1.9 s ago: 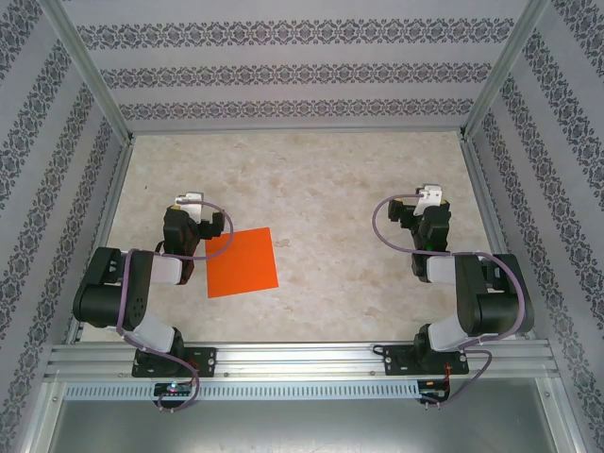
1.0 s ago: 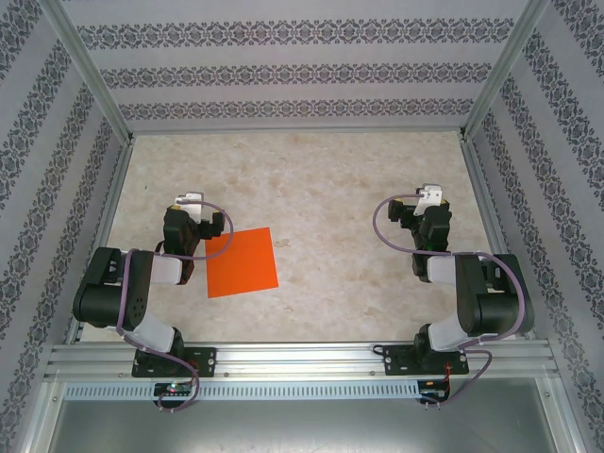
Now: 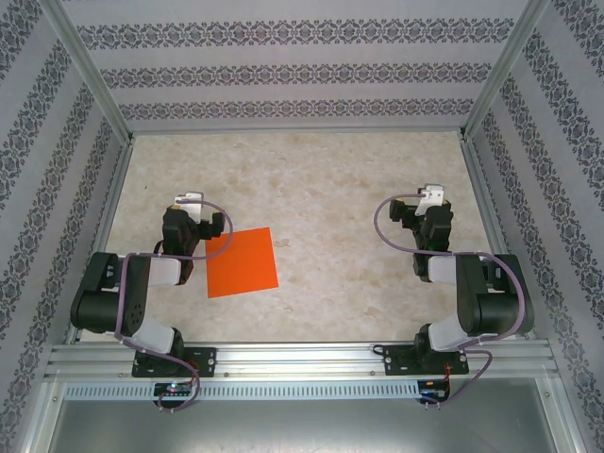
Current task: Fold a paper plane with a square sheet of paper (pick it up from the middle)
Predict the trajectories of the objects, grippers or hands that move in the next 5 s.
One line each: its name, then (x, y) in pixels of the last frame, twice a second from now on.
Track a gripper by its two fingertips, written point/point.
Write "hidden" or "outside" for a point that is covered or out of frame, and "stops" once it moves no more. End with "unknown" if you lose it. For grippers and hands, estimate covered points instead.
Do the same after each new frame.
orange square paper sheet: (241, 262) (241, 262) (241, 262) (241, 262) (241, 262) (241, 262) (272, 263) (294, 264) stops
robot's left gripper: (185, 207)/(217, 210) (178, 192)/(212, 194) (179, 199)/(211, 194) (180, 221)/(207, 205) (168, 244)/(195, 227) (171, 256)/(198, 238) (191, 259)/(216, 243) (222, 261)/(249, 251) (222, 255)/(250, 247) (218, 256)/(246, 248) (224, 260)/(251, 252)
robot's right gripper: (398, 196)/(431, 198) (401, 178)/(435, 183) (366, 192)/(390, 206) (274, 220)/(297, 226) (226, 241)/(249, 245) (232, 255)/(254, 259) (264, 256)/(285, 261) (296, 259)/(317, 265) (287, 265)/(309, 268) (289, 262)/(309, 271) (280, 247)/(300, 257)

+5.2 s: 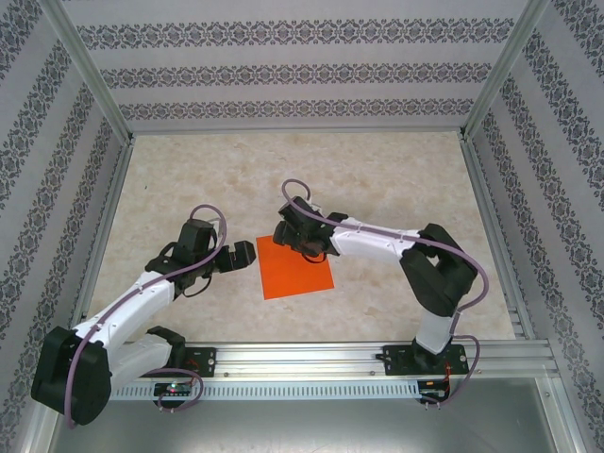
orange square paper sheet: (294, 262) (298, 262) (301, 263) (302, 263) (302, 263) (302, 263) (302, 263) (302, 263) (301, 261) (300, 258) (293, 245)
robot's left gripper: (224, 260)/(251, 253) (216, 250)/(245, 243) (215, 248)/(244, 241) (223, 256)/(251, 249) stops
robot's right gripper: (281, 238)/(301, 245) (295, 243)/(315, 250) (299, 240)/(324, 245) (288, 260)/(318, 257) (285, 261)/(316, 259) (285, 263)/(315, 261) (284, 263)/(314, 263) (285, 263)/(313, 262) (286, 262)/(312, 262) (290, 258)/(305, 259) (288, 240)/(299, 244)

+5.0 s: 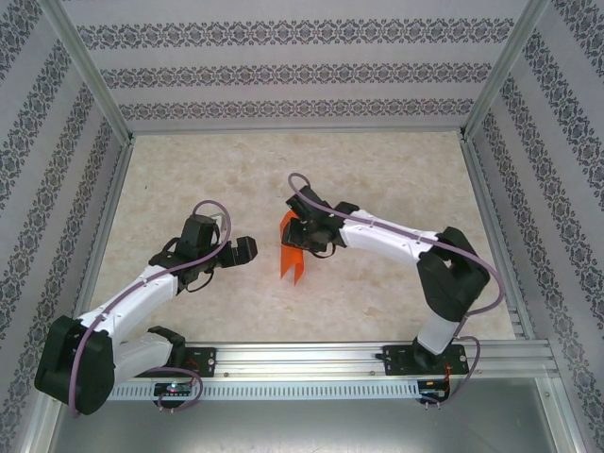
orange square paper sheet: (293, 245) (287, 239) (299, 255) (306, 259) stops
robot's left gripper: (225, 254)/(253, 248) (227, 252)/(255, 246) (229, 252)/(256, 247) (237, 255)/(263, 250) (261, 252)/(287, 251) (262, 253)/(289, 252) (261, 252)/(288, 251) (265, 253)/(283, 250) (283, 252)/(285, 252) stops
robot's right gripper: (288, 241)/(300, 244) (286, 233)/(296, 240) (297, 251)/(312, 260) (310, 257)/(329, 264) stops

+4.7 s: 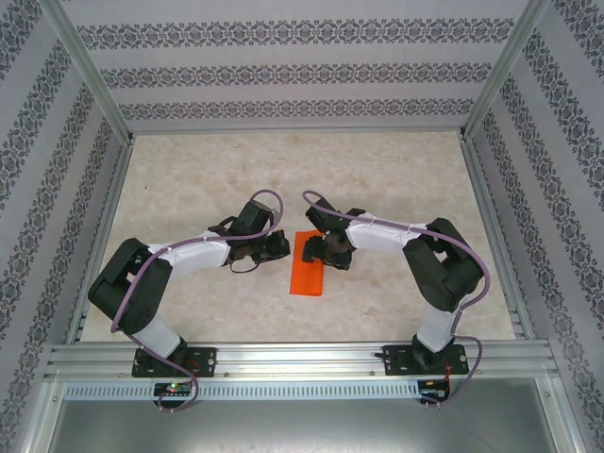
robot's left gripper: (287, 252)/(288, 251) (285, 250)/(286, 249) (286, 251)/(289, 250) (277, 244)/(280, 243) (278, 245)/(282, 244) (289, 254)/(289, 254) (296, 260)/(297, 259) stops
robot's right gripper: (310, 262)/(333, 267) (310, 262)/(332, 267) (309, 262)/(332, 267) (309, 261)/(332, 267) (308, 262)/(332, 267) (309, 262)/(333, 267) (309, 262)/(333, 267) (308, 262)/(333, 267) (313, 248)/(332, 254) (306, 253)/(308, 254) (313, 263)/(317, 265)

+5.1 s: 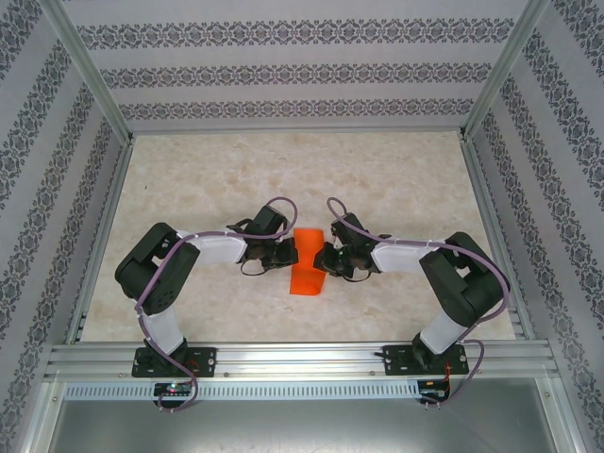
robot's right gripper: (315, 267)/(318, 268) (314, 262)/(318, 264) (313, 274)/(317, 276) (309, 273)/(313, 275) (312, 284)/(316, 286) (310, 284)/(313, 285) (313, 290)/(316, 292) (314, 292)/(317, 294) (314, 251)/(317, 253) (314, 260)/(317, 262) (311, 244)/(314, 246)

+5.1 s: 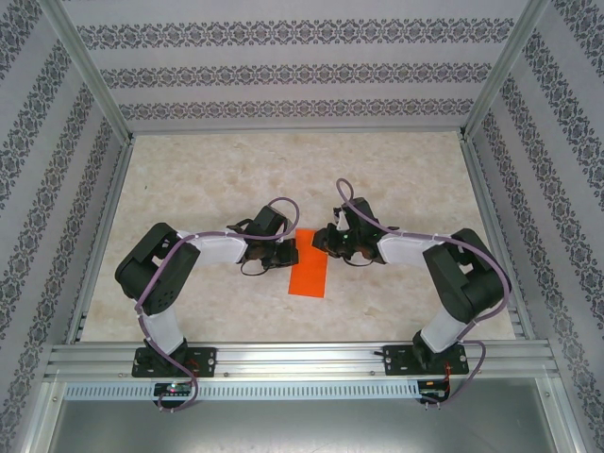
robot's right gripper: (311, 244)/(314, 246) (313, 251)/(317, 253) (315, 245)/(319, 247) (314, 234)/(317, 236) (318, 240)/(321, 242) (318, 228)/(322, 231) (318, 235)/(322, 238) (318, 232)/(321, 235) (319, 227)/(323, 230) (320, 233)/(323, 236) (314, 238)/(318, 240)

